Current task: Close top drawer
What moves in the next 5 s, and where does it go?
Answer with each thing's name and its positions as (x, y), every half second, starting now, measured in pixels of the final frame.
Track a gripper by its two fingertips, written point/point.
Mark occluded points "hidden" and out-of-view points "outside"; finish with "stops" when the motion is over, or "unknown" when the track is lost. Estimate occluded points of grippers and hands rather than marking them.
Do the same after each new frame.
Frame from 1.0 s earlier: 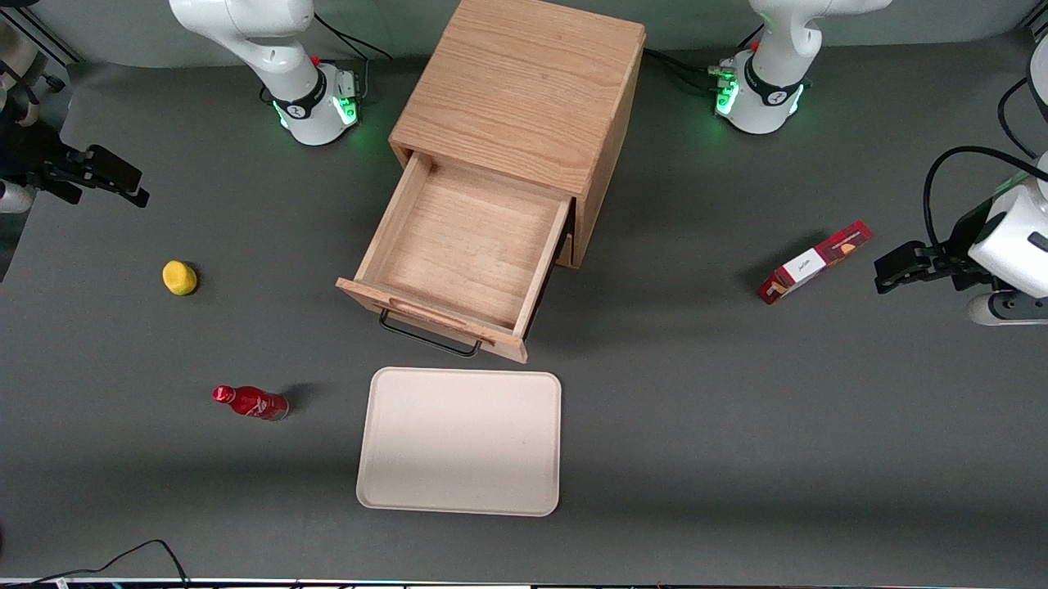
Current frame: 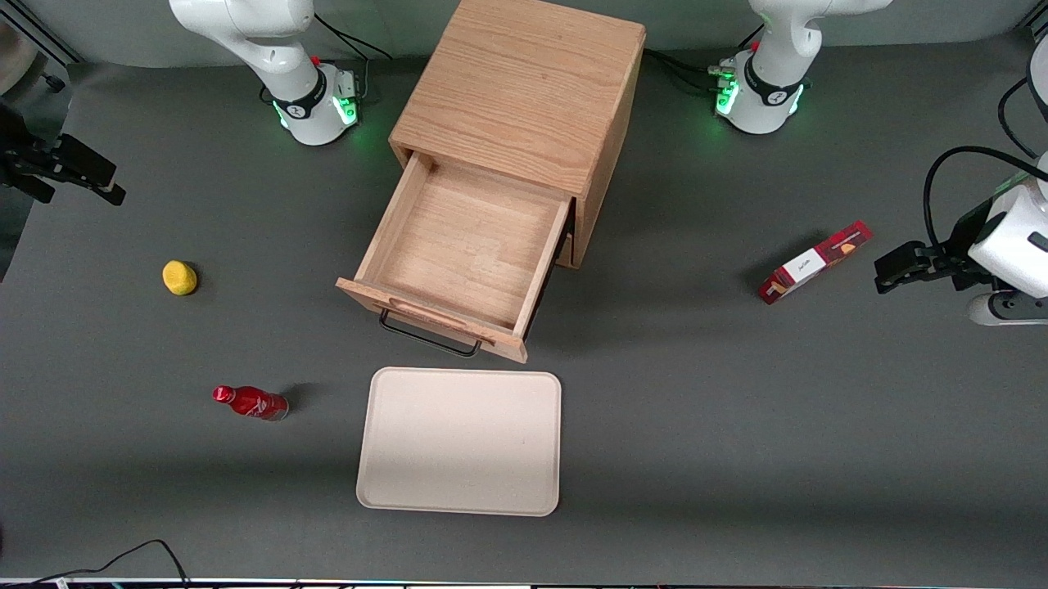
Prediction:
gripper: (56, 199)/(121, 201) (80, 207)/(141, 204) (157, 256)/(224, 234) (251, 321)/(303, 276) (281, 340)/(313, 283) (306, 369)/(334, 314) (329, 386)/(358, 335) (366, 388)/(392, 339) (389, 384)/(413, 337) (401, 374)/(423, 328) (415, 361)/(435, 316)

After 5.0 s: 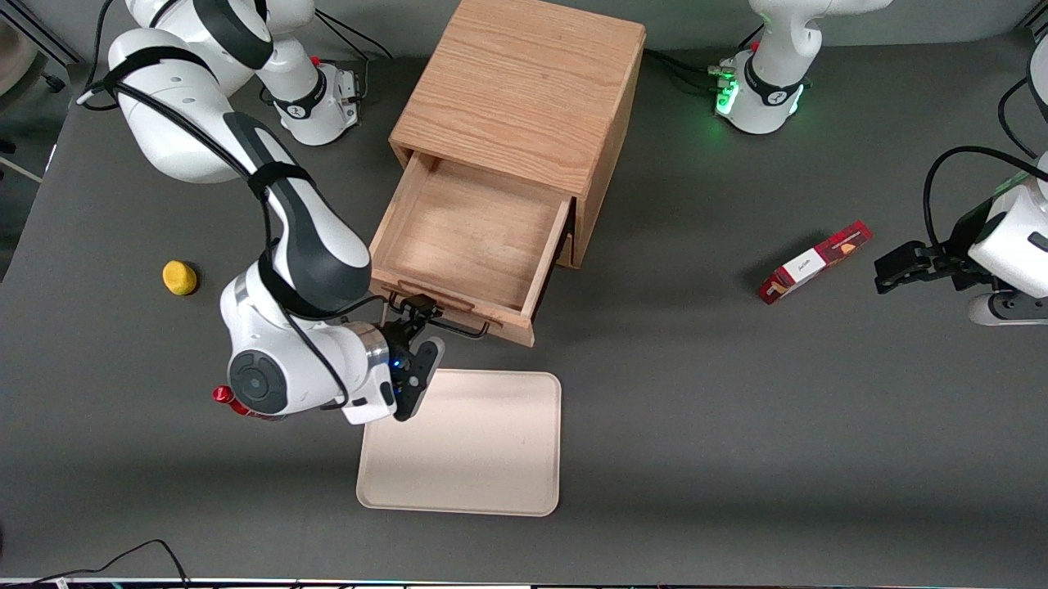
wooden top drawer: (468, 239) (480, 211) (489, 191) (495, 177) (501, 163) (507, 148) (516, 129) stops
gripper: (418, 358)/(438, 313) (437, 330)/(455, 284) (445, 307)/(462, 261) (450, 291)/(467, 244) (460, 281)/(475, 233) (474, 269)/(489, 221) (485, 252)/(499, 205) (486, 249)/(501, 201) (475, 239)/(493, 186) (349, 187)/(404, 147) (122, 127)/(194, 130)

